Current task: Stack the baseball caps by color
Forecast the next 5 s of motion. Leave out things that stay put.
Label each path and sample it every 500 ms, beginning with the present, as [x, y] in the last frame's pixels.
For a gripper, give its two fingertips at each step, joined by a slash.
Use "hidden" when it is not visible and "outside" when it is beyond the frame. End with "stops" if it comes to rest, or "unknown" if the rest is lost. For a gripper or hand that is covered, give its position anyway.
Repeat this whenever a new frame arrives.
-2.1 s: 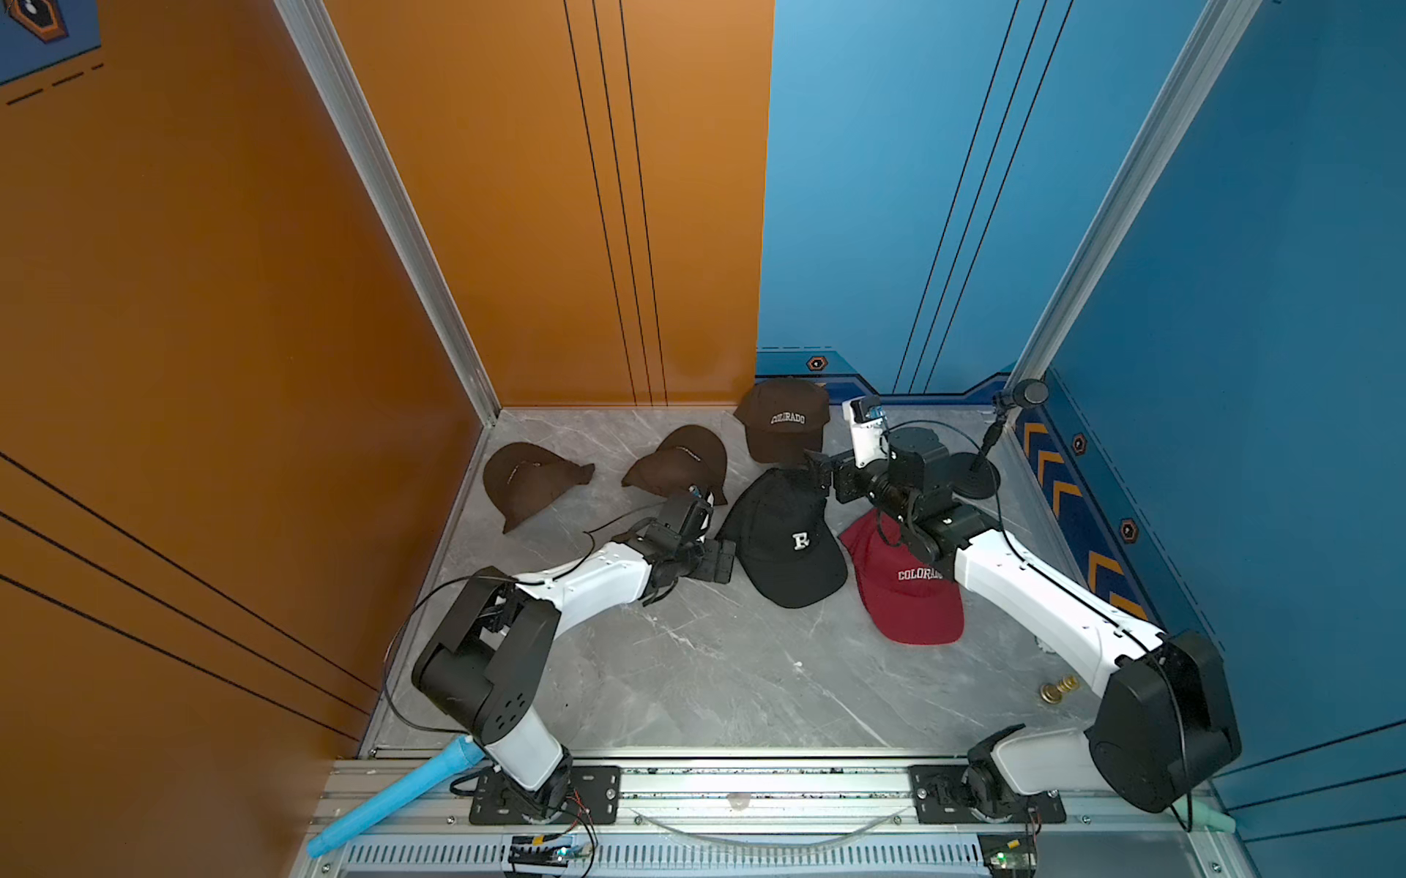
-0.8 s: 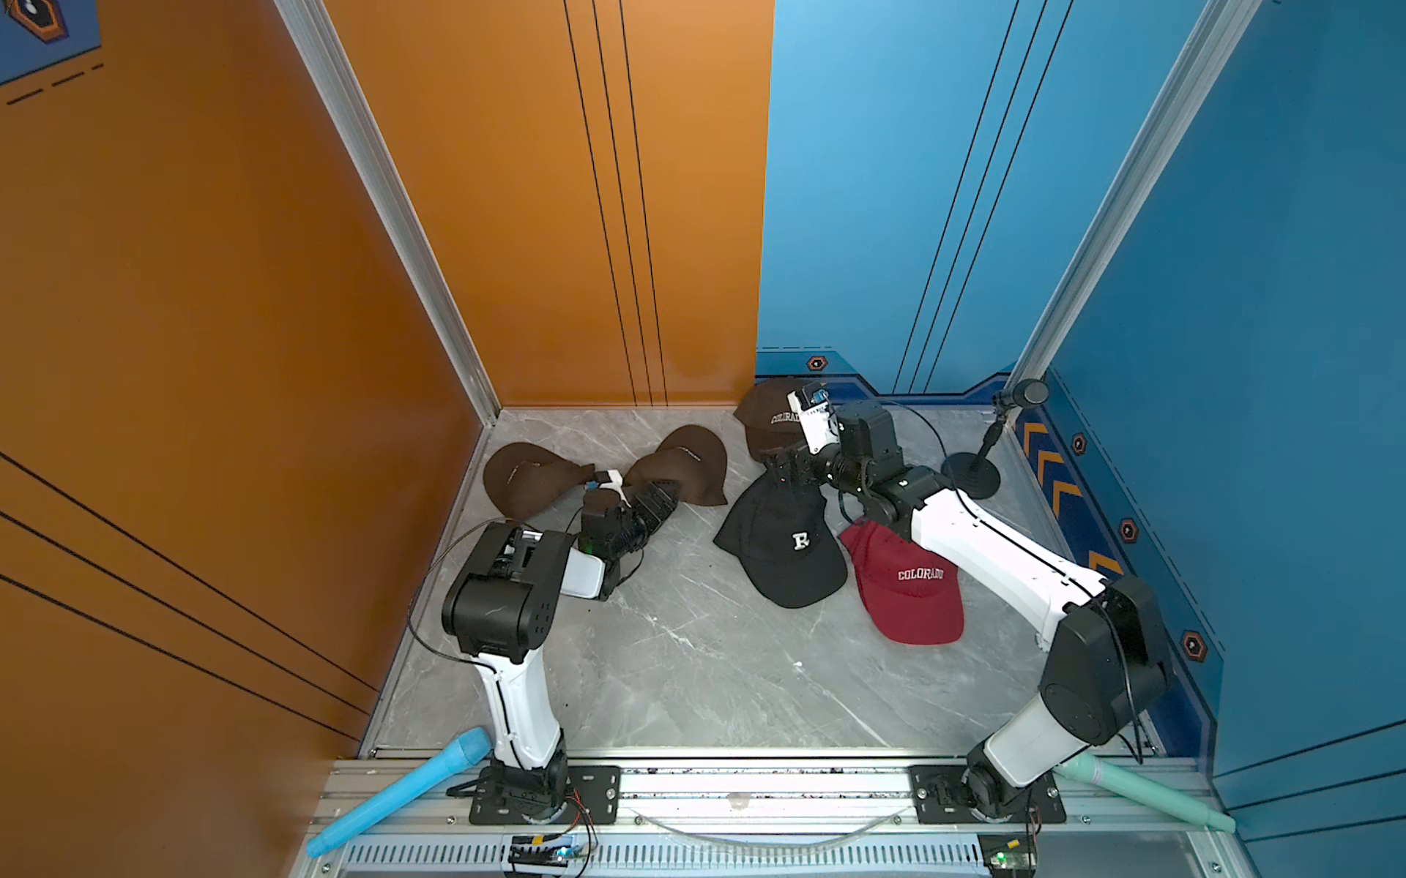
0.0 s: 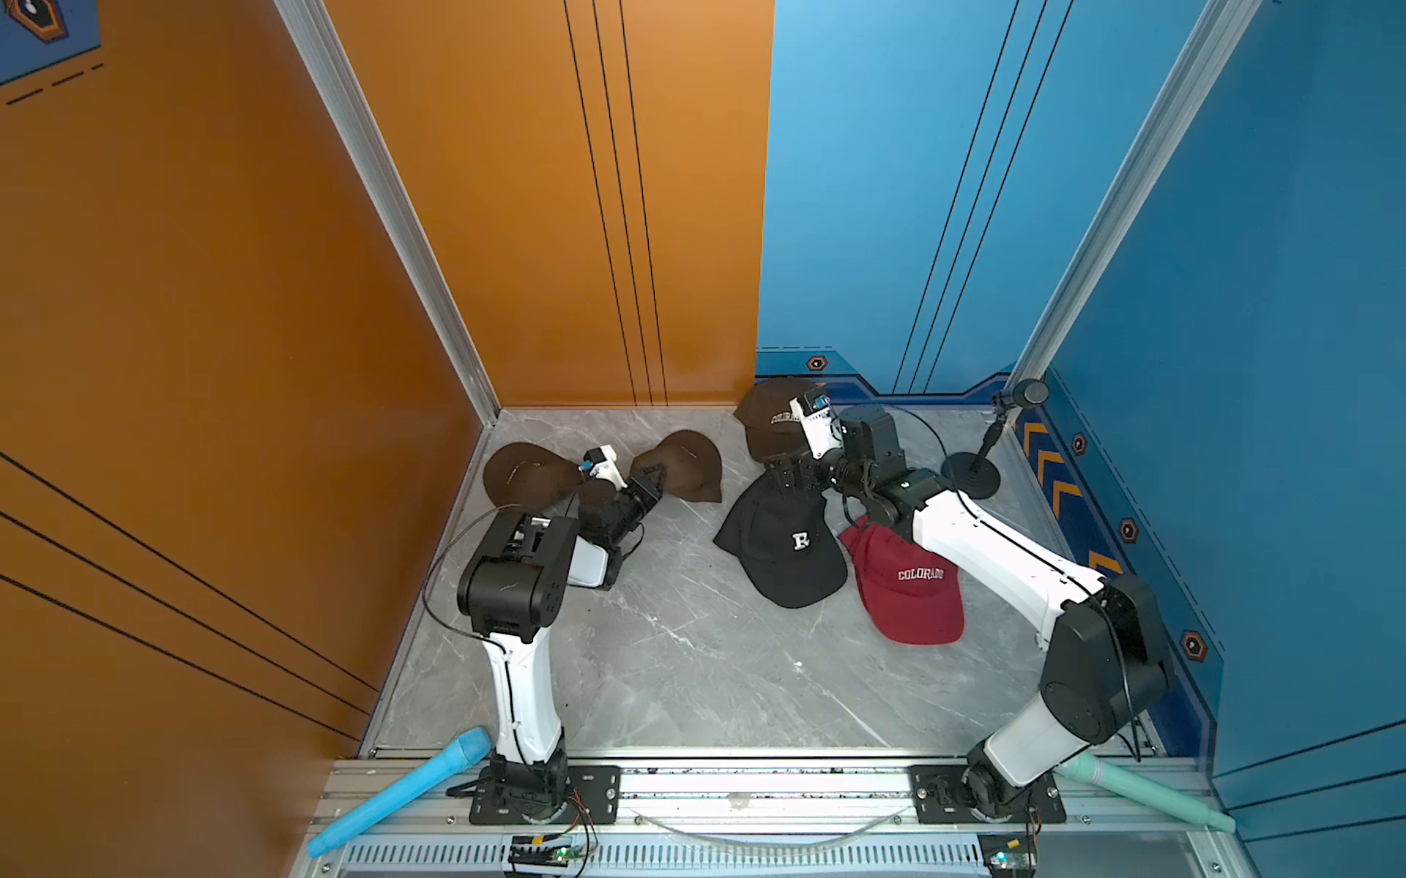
brown Colorado cap: [677, 468] [622, 459] [703, 588] [700, 611] stops
left gripper: [657, 465]/[666, 476] [628, 441]/[633, 450] [703, 558]/[703, 566] [694, 573]/[694, 586] [659, 558]/[657, 587] [609, 543]/[609, 587] [594, 553]/[601, 594] [598, 562]/[608, 602] [595, 578]/[611, 614] [602, 584]/[621, 618] [618, 578]/[634, 610]
right gripper: [767, 459]/[776, 489] [787, 468]/[793, 500] [769, 511]/[793, 547] [733, 575]/[779, 599] [702, 608]/[748, 622] [675, 622]/[716, 627] [654, 628]/[695, 630] [655, 619]/[695, 623] [666, 602]/[702, 611] stops

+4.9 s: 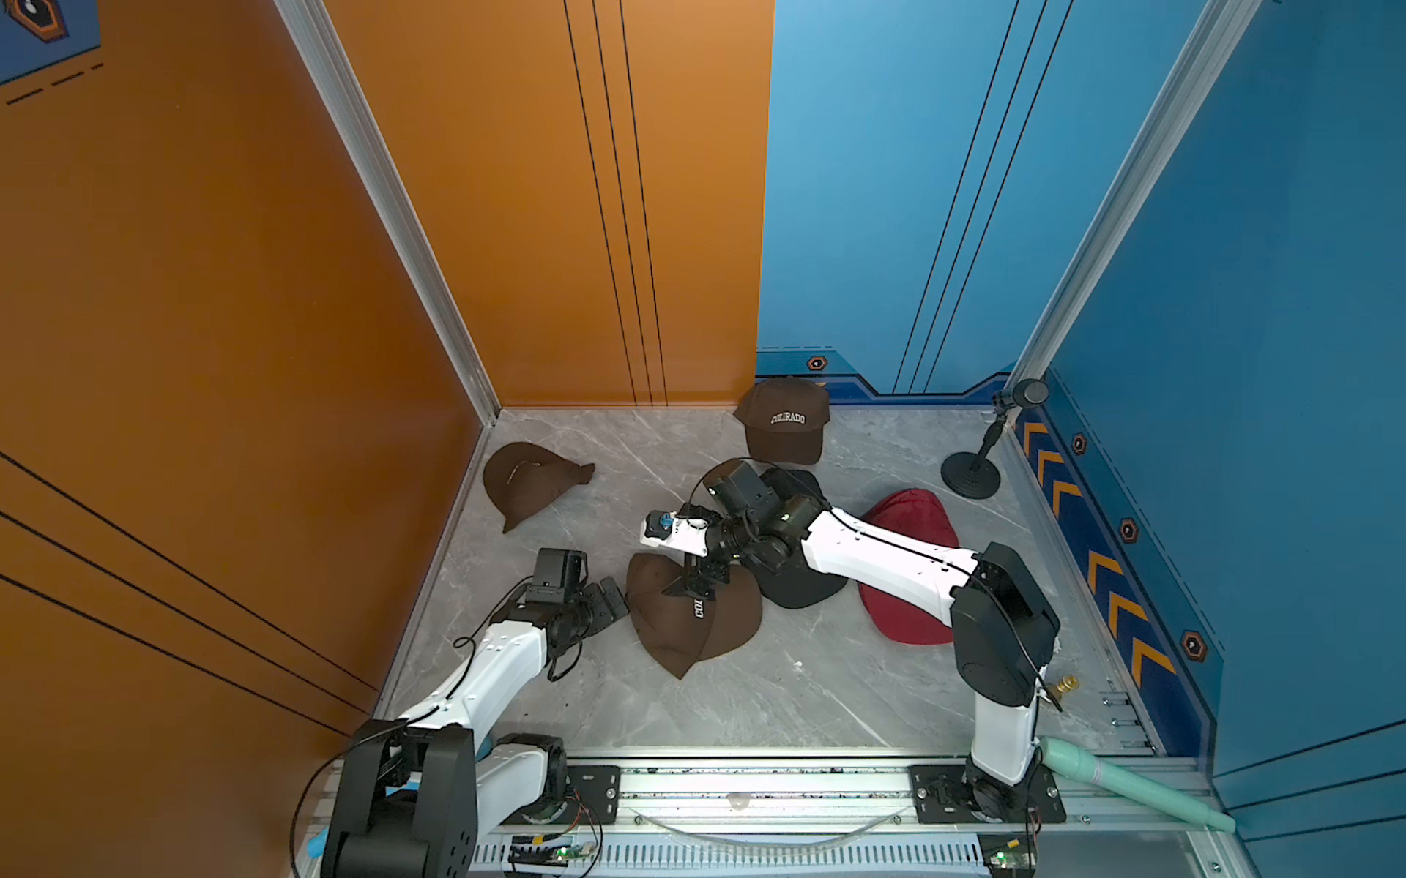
brown Colorado cap: [692, 612] [701, 610] [705, 606] [707, 600] [693, 566] [674, 552] [660, 545] [665, 539] stops
left gripper: [615, 579]/[630, 612] [628, 571]/[646, 601] [637, 560]/[653, 588] [637, 558]/[653, 588] [598, 524]/[609, 567] [590, 534]/[599, 579] [592, 552]/[601, 596] [597, 555]/[604, 599] [597, 553]/[604, 597] [596, 545]/[604, 589] [592, 525]/[606, 560]
right gripper: [666, 590]/[710, 599] [661, 608]/[705, 615] [666, 604]/[707, 610] [673, 584]/[704, 592] [667, 543]/[684, 553] [660, 528]/[672, 536] [655, 520]/[666, 527] [657, 511]/[668, 518] [653, 504]/[669, 513] [639, 484]/[667, 501] [657, 470]/[686, 492]

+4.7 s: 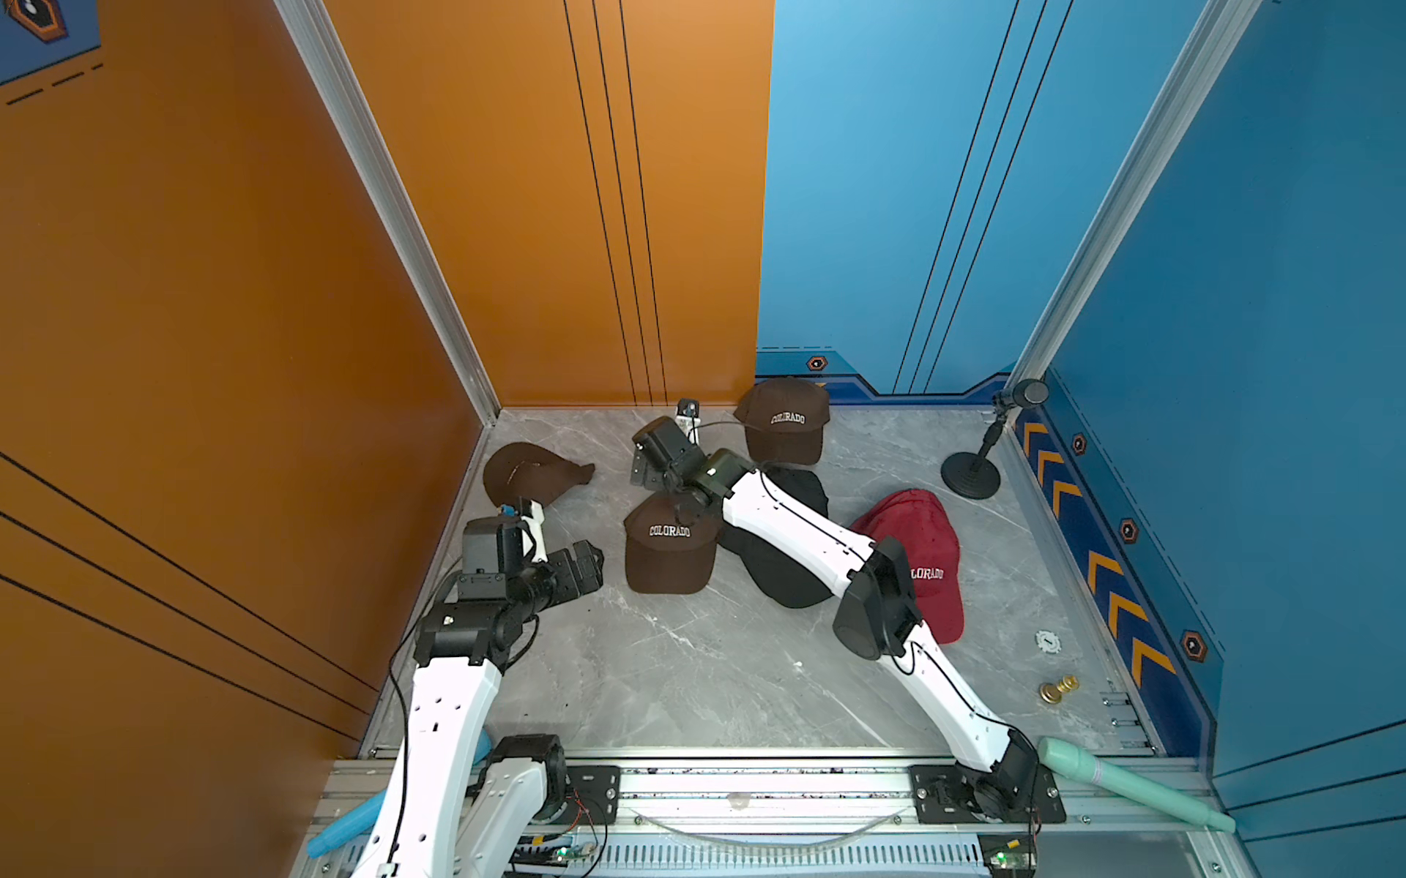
left gripper: [595, 542]/[604, 586] [589, 513]/[607, 542] [583, 484]/[610, 498] [576, 463]/[612, 465] [569, 474]/[605, 476] [557, 480]/[594, 482] [529, 476]/[565, 475] [562, 481]/[593, 498] [554, 486]/[586, 490] [534, 481]/[569, 483] [533, 475]/[558, 478]
right gripper: [633, 476]/[666, 496] [673, 466]/[700, 490] [714, 456]/[735, 484] [745, 449]/[761, 479] [735, 453]/[753, 481] [731, 455]/[751, 481] [728, 459]/[748, 484] [725, 461]/[745, 485] stops

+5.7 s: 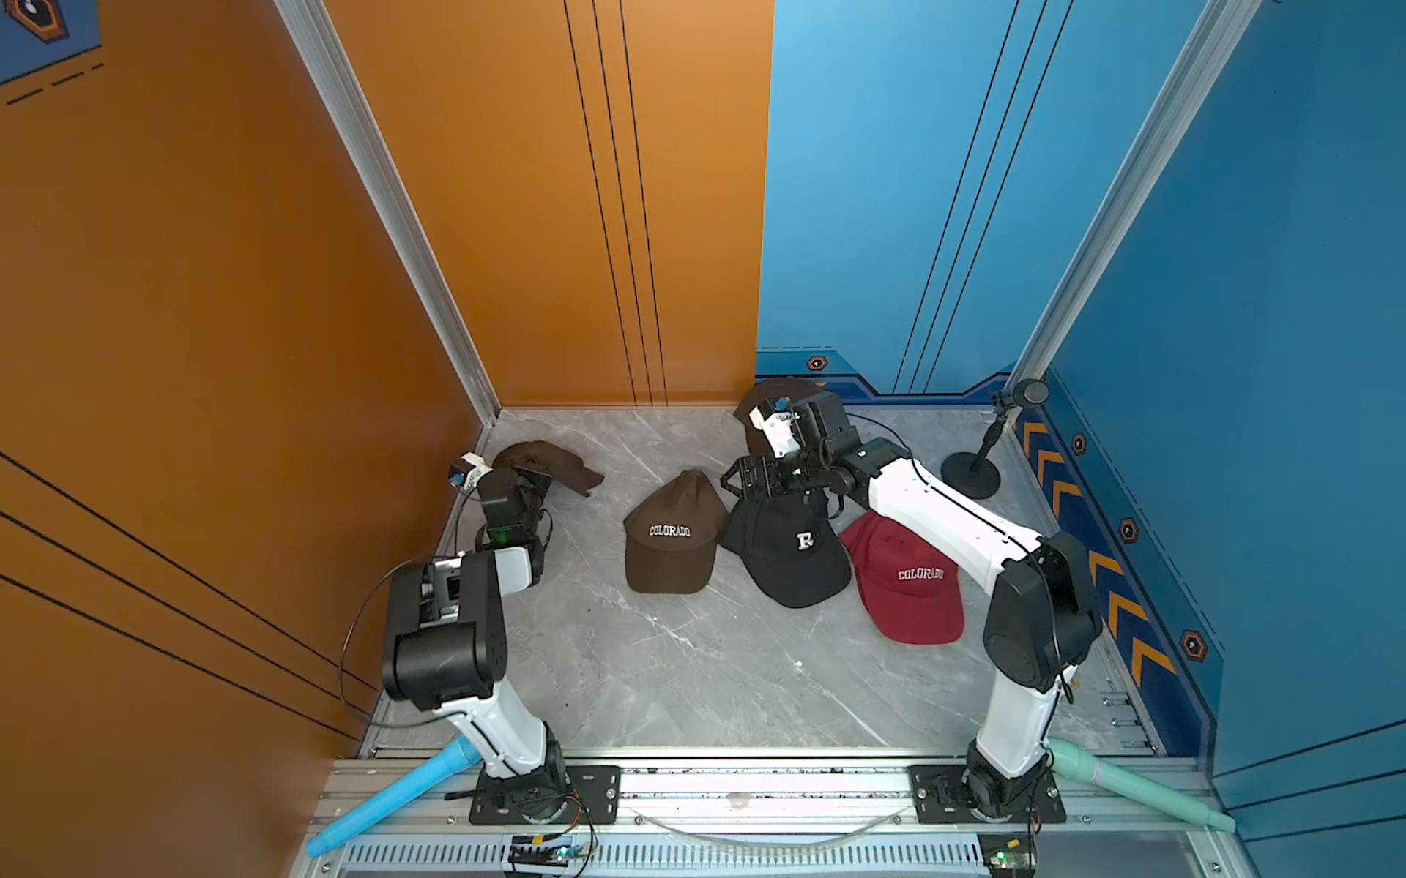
brown Colorado cap: [543, 470] [607, 502] [692, 550] [778, 597] [779, 611] [771, 619] [760, 621] [761, 621] [768, 623] stops
left gripper: [532, 472]/[543, 476] [590, 490]/[598, 497] [673, 524]/[677, 530] [756, 558]/[756, 564] [740, 579]/[740, 588] [716, 582]/[715, 599] [679, 590]/[680, 622] [667, 608]/[672, 644] [689, 597]/[692, 631] stops
right gripper: [721, 474]/[743, 498] [741, 489]/[764, 515] [766, 506]/[791, 534] [791, 522]/[817, 553] [789, 527]/[819, 558] [776, 569]/[810, 597] [760, 626]/[797, 648] [751, 633]/[787, 644] [739, 638]/[777, 642] [735, 638]/[772, 640] [736, 630]/[769, 632]

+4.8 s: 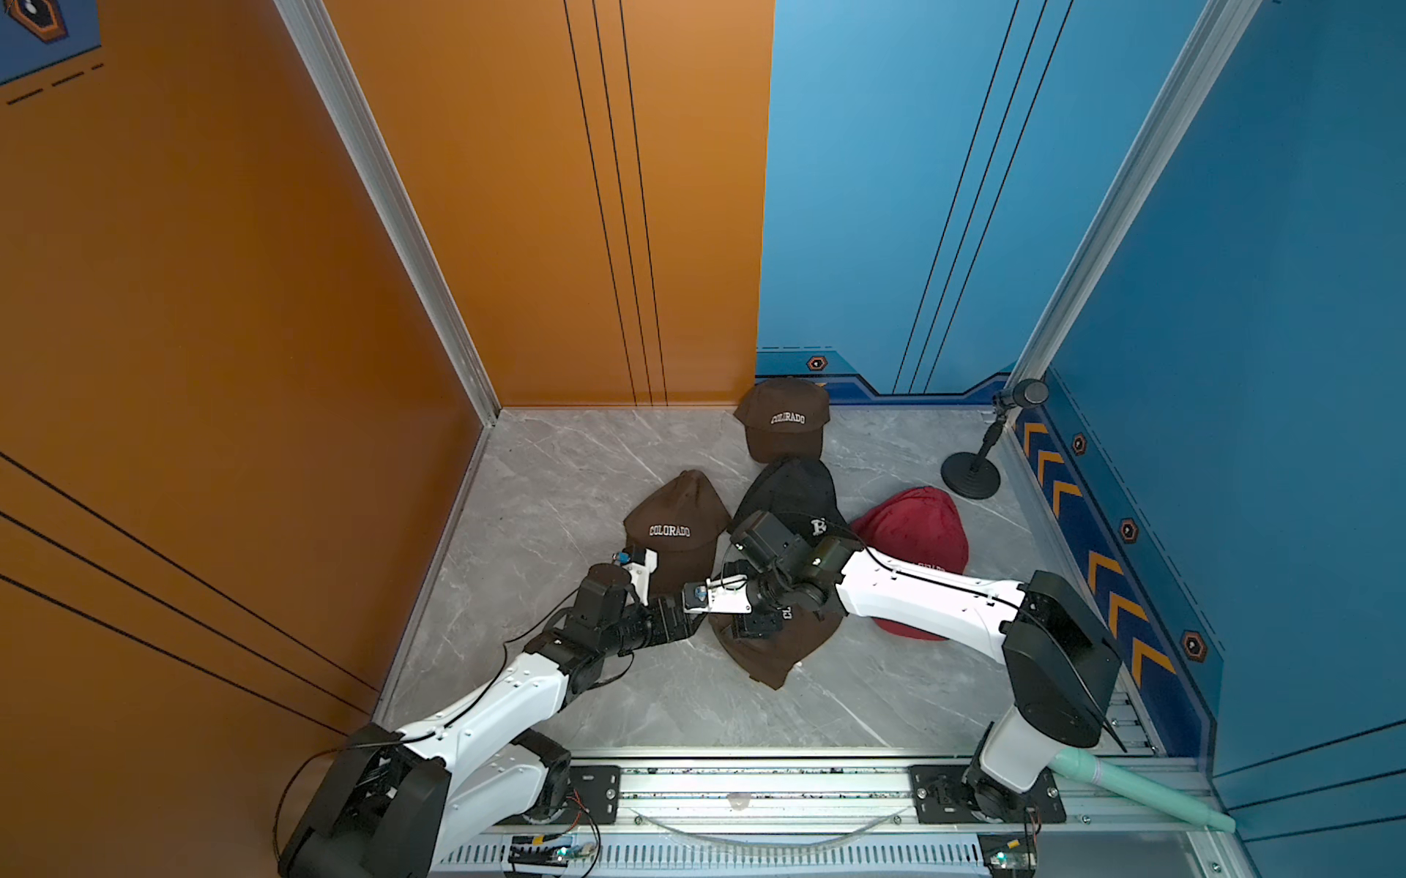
brown Colorado cap: [776, 621] [773, 615] [747, 571] [716, 559] [684, 547] [667, 537] stops
left gripper: [701, 601]/[701, 632] [690, 597]/[692, 630] [626, 569]/[633, 615] [616, 572]/[626, 619] [606, 575]/[619, 623] [607, 578]/[620, 626] [624, 579]/[633, 626] [636, 577]/[641, 622] [655, 571]/[655, 615] [664, 573]/[663, 615] [666, 574]/[664, 617]
right gripper: [734, 634]/[771, 637] [740, 623]/[767, 626] [721, 549]/[734, 560] [699, 545]/[712, 555] [677, 542]/[690, 550] [665, 535]/[678, 542] [668, 522]/[681, 529] [669, 500]/[695, 512] [677, 454]/[707, 470] [672, 423]/[673, 458] [661, 446]/[663, 483]

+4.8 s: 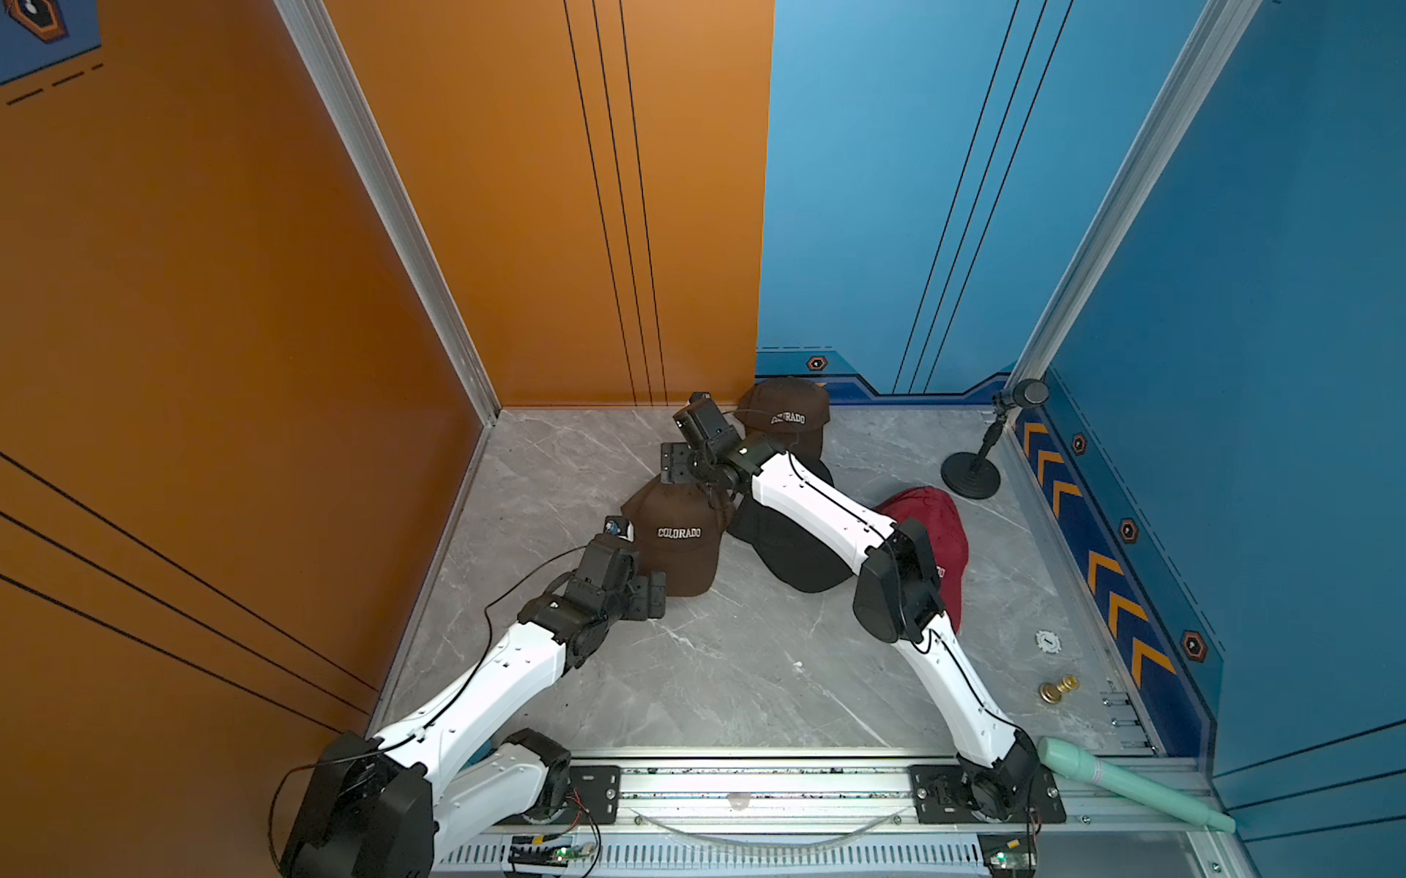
brown Colorado cap: [674, 529] [674, 529] [674, 529] [682, 515] [689, 502] [685, 512] stops
left gripper: [666, 573]/[663, 617] [666, 575]/[666, 617] [667, 575]/[667, 617] [670, 576]/[669, 618] [673, 578]/[671, 619] [675, 579]/[673, 620] [678, 579]/[675, 621] [680, 576]/[678, 618] [688, 558]/[681, 600] [704, 540]/[694, 581] [710, 534]/[697, 574]
right gripper: [661, 446]/[663, 483] [661, 448]/[663, 483] [666, 460]/[670, 488] [675, 454]/[680, 474] [682, 445]/[687, 458] [679, 455]/[686, 467] [678, 463]/[687, 474] [680, 462]/[694, 477] [724, 388]/[730, 418] [770, 366]/[768, 400] [770, 382]/[769, 417]

